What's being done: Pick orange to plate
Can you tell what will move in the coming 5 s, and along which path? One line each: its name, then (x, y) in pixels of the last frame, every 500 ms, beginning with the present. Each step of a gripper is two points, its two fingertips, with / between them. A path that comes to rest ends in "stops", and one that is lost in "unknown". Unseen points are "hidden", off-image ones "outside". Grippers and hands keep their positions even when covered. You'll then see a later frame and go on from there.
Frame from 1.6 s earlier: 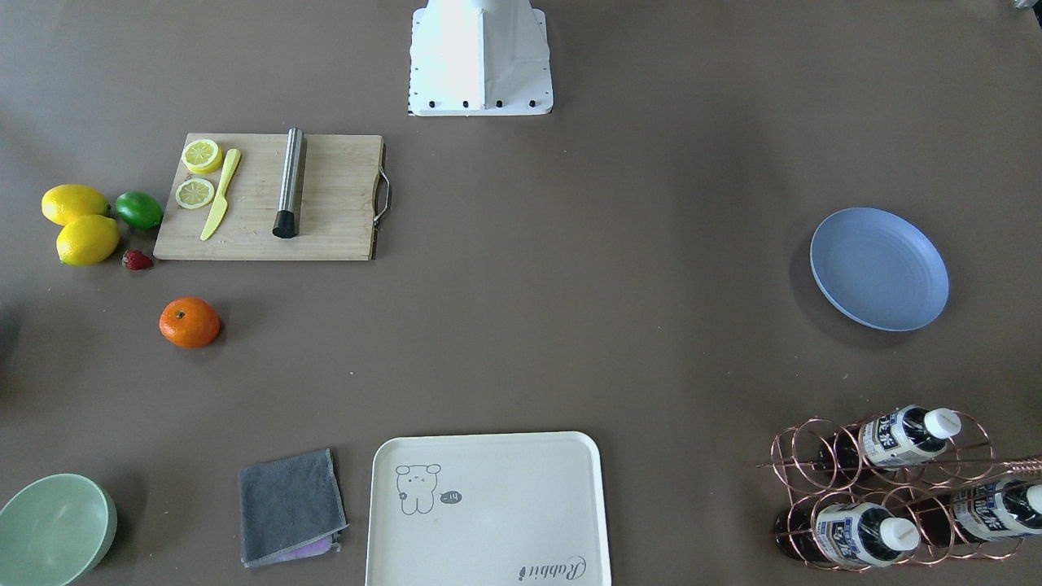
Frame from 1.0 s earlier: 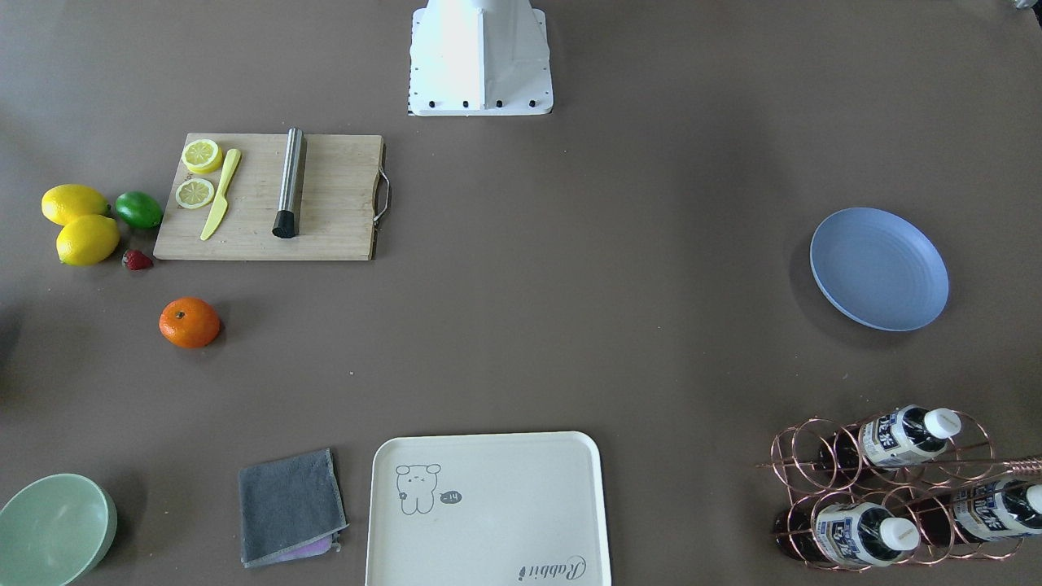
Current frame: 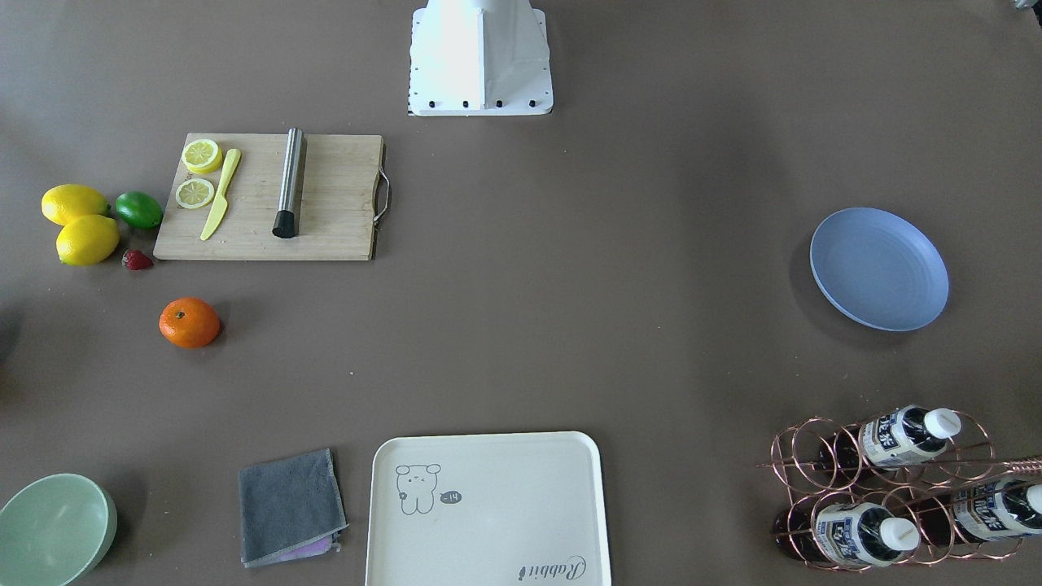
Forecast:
blue plate: (879, 269) (879, 269) (879, 269) (879, 269) (879, 269) (879, 269) (879, 269) (879, 269) (878, 269) (869, 278) (841, 293)
robot's left gripper: outside outside outside outside outside outside outside/(999, 255) (990, 286)/(945, 282) (950, 291)/(913, 286) (933, 293)/(920, 291) (914, 293)/(911, 292)

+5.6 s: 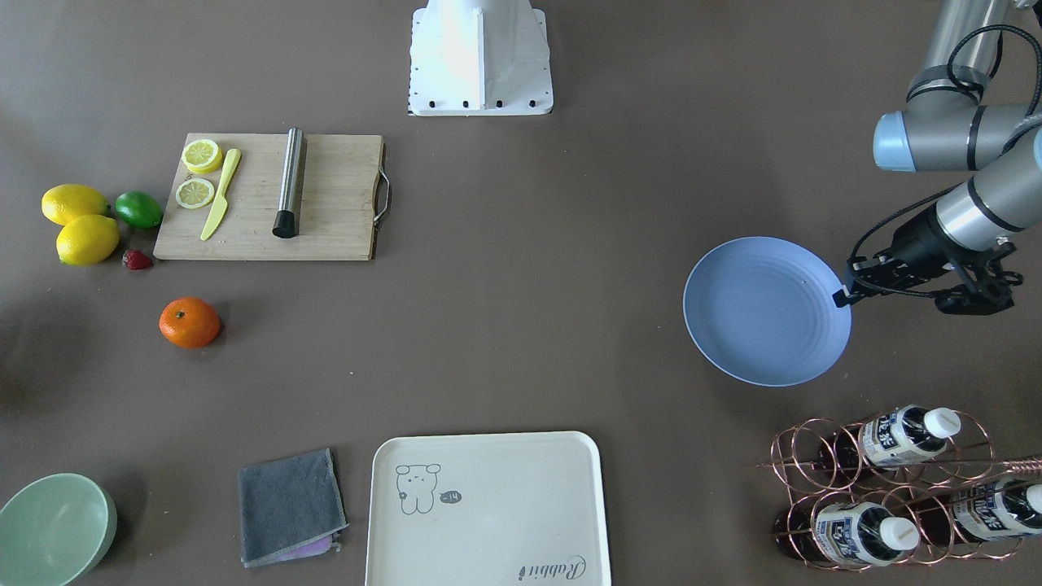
blue plate: (767, 311) (666, 303) (566, 295) (525, 286) (511, 278) (512, 284) stops
orange: (189, 322) (189, 322) (189, 322) (189, 322) (189, 322) (187, 324) (206, 320) (279, 301) (407, 282) (496, 272) (513, 273)
robot's left gripper: (840, 302)/(838, 302) (695, 289)/(693, 289) (621, 282)/(619, 282) (589, 270)/(586, 270) (582, 266)/(580, 266) (581, 263)/(579, 263) (590, 262)/(570, 262) (665, 253)/(623, 252) (815, 270)/(770, 264) (876, 272)/(829, 265) (885, 271)/(838, 265)
robot's right gripper: outside (29, 254)/outside (116, 267)/(46, 281) (182, 280)/(113, 292) (212, 307)/(147, 321) (211, 319)/(150, 331) (213, 323)/(162, 333) (288, 303)/(240, 311) (448, 269)/(403, 271) (526, 274)/(482, 273) (538, 277)/(493, 277)

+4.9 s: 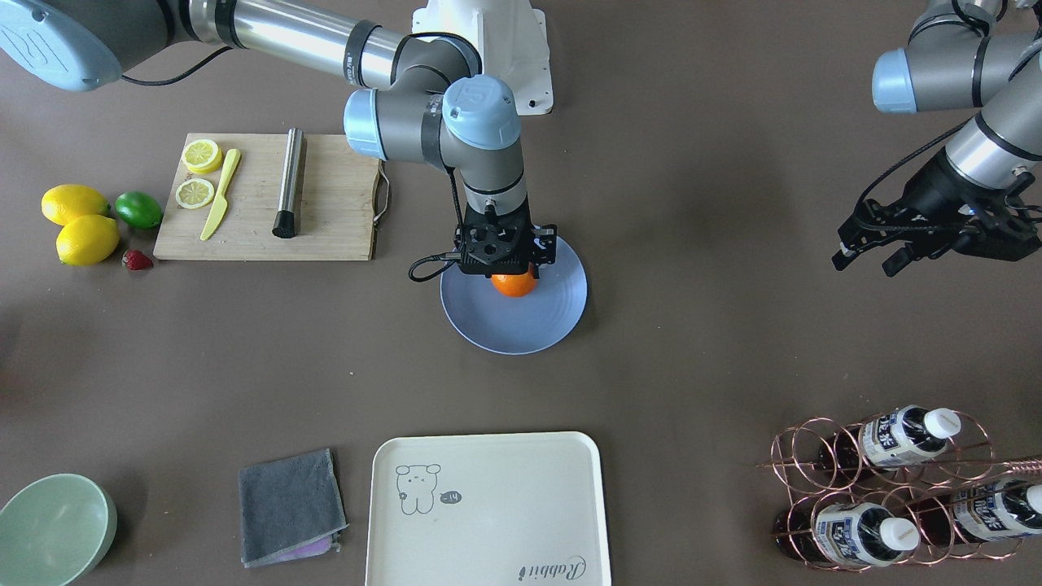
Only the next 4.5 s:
robot's left gripper: (883, 272)/(836, 266) (890, 270)/(842, 264) (977, 273)/(925, 266) outside outside outside outside outside outside outside
robot's right gripper: (537, 276)/(493, 276) (541, 278)/(485, 278) (458, 297)/(396, 299) (187, 324)/(114, 345) outside outside outside outside outside outside

